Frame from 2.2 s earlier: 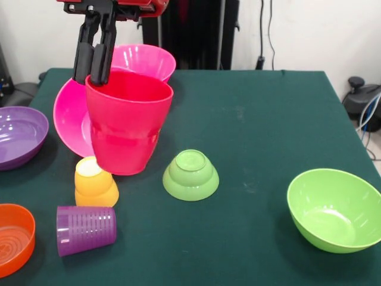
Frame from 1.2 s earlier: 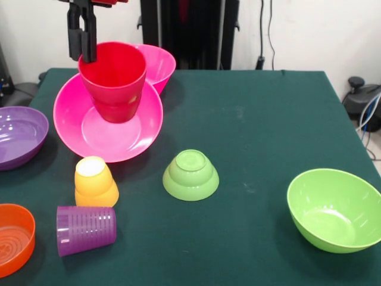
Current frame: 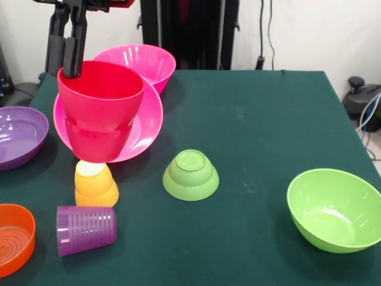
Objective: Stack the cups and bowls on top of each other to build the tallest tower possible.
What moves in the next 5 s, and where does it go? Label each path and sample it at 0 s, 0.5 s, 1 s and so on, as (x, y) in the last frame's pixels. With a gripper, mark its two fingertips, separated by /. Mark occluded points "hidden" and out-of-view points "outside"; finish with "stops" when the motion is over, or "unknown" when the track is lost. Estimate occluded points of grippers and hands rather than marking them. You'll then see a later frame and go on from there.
pinkish-red plastic cup: (101, 111) (105, 109) (146, 85) (147, 141) (133, 193) stops
small green bowl: (190, 176) (190, 176) (190, 176) (202, 174) (212, 172) stops
gripper: (65, 75)/(65, 75) (69, 76)/(69, 76) (117, 69)/(117, 69) (162, 37)/(135, 30) (162, 9)/(134, 0) (158, 20)/(131, 12) (129, 97)/(99, 89) (102, 134)/(67, 127) (104, 135)/(69, 127) (102, 149)/(70, 142) (117, 184)/(92, 177)

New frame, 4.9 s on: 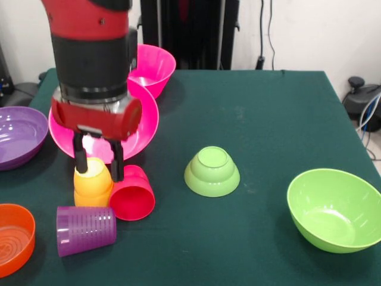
pinkish-red plastic cup: (132, 194) (132, 194) (136, 193) (145, 193) (156, 195) (150, 187) (120, 178) (76, 174) (96, 168) (154, 168) (161, 164)
gripper: (114, 180)/(88, 173) (127, 191)/(105, 185) (141, 198)/(120, 192) (145, 213)/(124, 207) (138, 207)/(138, 207) (135, 200)/(135, 200) (103, 187)/(103, 187) (40, 181)/(40, 181) (56, 175)/(56, 175) (127, 169)/(127, 169) (118, 154)/(118, 154)

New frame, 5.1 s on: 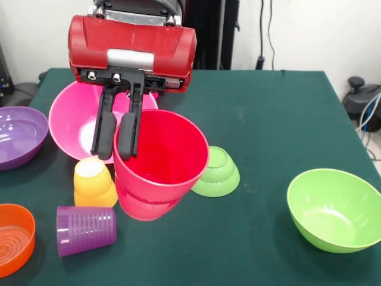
pinkish-red plastic cup: (160, 163) (153, 161) (135, 156) (136, 142) (157, 114) (184, 73) (198, 44) (176, 40) (168, 42) (180, 37) (171, 157)
gripper: (118, 153)/(118, 153) (121, 144)/(121, 144) (93, 143)/(93, 143) (92, 109)/(92, 109) (102, 90)/(102, 90) (155, 39)/(155, 39) (173, 3)/(173, 3) (142, 5)/(142, 5) (129, 9)/(129, 9) (146, 7)/(146, 7) outside

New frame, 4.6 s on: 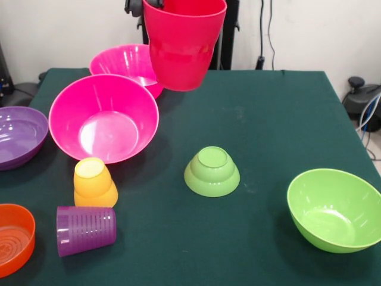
pinkish-red plastic cup: (184, 36) (168, 188) (214, 219) (246, 240) stops
large pink bowl: (104, 119) (104, 119) (104, 123) (104, 129) (104, 132) stops
gripper: (147, 4)/(147, 4) outside outside outside (193, 19)/(149, 24) (150, 139)/(121, 133) (156, 150)/(132, 142) (152, 154)/(127, 145) (170, 159)/(141, 148) (198, 167)/(167, 157) (222, 188)/(190, 182)

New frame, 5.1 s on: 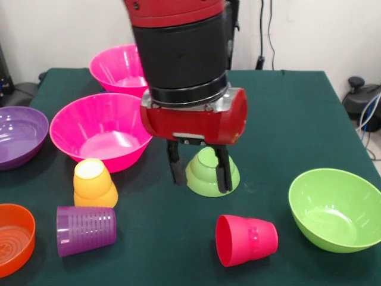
pinkish-red plastic cup: (246, 240) (246, 240) (246, 240) (246, 240) (246, 240) (246, 240) (246, 240) (246, 239) (241, 226) stops
gripper: (220, 191)/(188, 186) (213, 191)/(183, 192) (229, 193)/(202, 198) (265, 208)/(238, 214) (256, 211)/(227, 217) (242, 211)/(211, 217) (245, 240)/(217, 243) (260, 225)/(235, 228) (248, 187)/(248, 187) (237, 182)/(237, 182) (238, 182)/(209, 186)

